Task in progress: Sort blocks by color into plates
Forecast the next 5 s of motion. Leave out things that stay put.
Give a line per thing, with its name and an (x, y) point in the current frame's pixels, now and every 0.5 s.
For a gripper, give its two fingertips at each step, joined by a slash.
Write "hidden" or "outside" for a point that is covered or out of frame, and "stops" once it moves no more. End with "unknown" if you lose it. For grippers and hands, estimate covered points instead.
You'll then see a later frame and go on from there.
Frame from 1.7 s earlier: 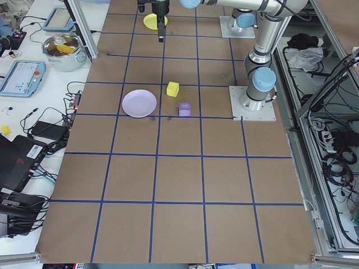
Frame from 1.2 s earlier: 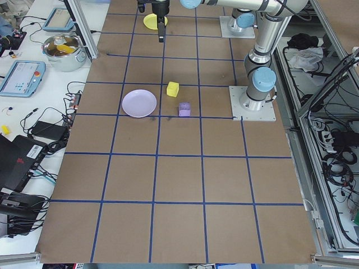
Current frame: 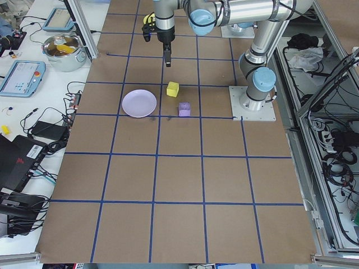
purple block: (185, 109) (185, 109) (185, 109) (185, 109) (185, 109) (185, 109) (185, 109) (185, 109) (185, 109) (182, 108) (175, 106)
robot's left gripper: (169, 66)/(168, 55) (171, 78)/(170, 67) (172, 83)/(171, 71) (177, 90)/(176, 78) (181, 100)/(179, 88) (186, 109)/(184, 97) (185, 114)/(183, 102) (184, 114)/(183, 102) (185, 114)/(184, 103) (185, 111)/(185, 107) (184, 109)/(184, 109)

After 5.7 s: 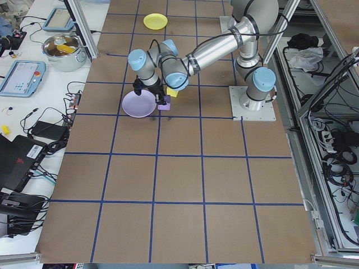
purple block: (164, 103) (150, 101) (140, 101) (139, 103) stops
robot's left gripper: (164, 101)/(164, 101) (146, 96)/(146, 94) (139, 106)/(141, 94) (139, 107)/(141, 94) (138, 91)/(141, 79) (149, 74)/(154, 63) (162, 85)/(167, 74) (166, 90)/(170, 79) (170, 93)/(173, 82) (173, 91)/(173, 90) (174, 89)/(174, 89)

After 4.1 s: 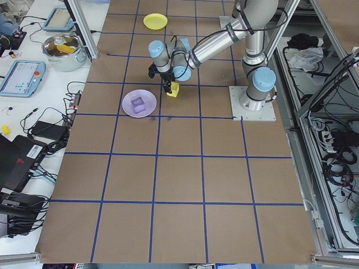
yellow block: (173, 89) (173, 85) (174, 82) (175, 70) (178, 51) (179, 43) stops
robot's left gripper: (171, 93)/(174, 82) (173, 91)/(173, 90) (174, 88)/(174, 88) (172, 67)/(172, 67) (177, 47)/(177, 47) (182, 42)/(182, 40) (180, 47)/(181, 37) (177, 43)/(178, 33) (169, 40)/(170, 29) (166, 48)/(168, 36) (164, 52)/(166, 40)
robot's right gripper: outside outside outside outside (161, 1)/outside outside outside outside (163, 2)/outside (167, 11)/(166, 5) (173, 22)/(173, 15)

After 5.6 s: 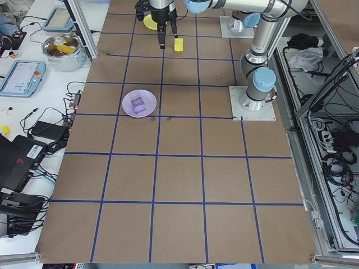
yellow block: (179, 45) (179, 45) (179, 45) (178, 45) hidden hidden hidden hidden (154, 20) stops
robot's right gripper: (177, 38)/(176, 30) (179, 45)/(178, 37) (181, 46)/(181, 45) (177, 46)/(177, 46) (164, 33)/(164, 33) (155, 13)/(155, 13) (156, 14)/(156, 11) (156, 18)/(155, 10) (155, 12)/(155, 4) (160, 2)/outside outside

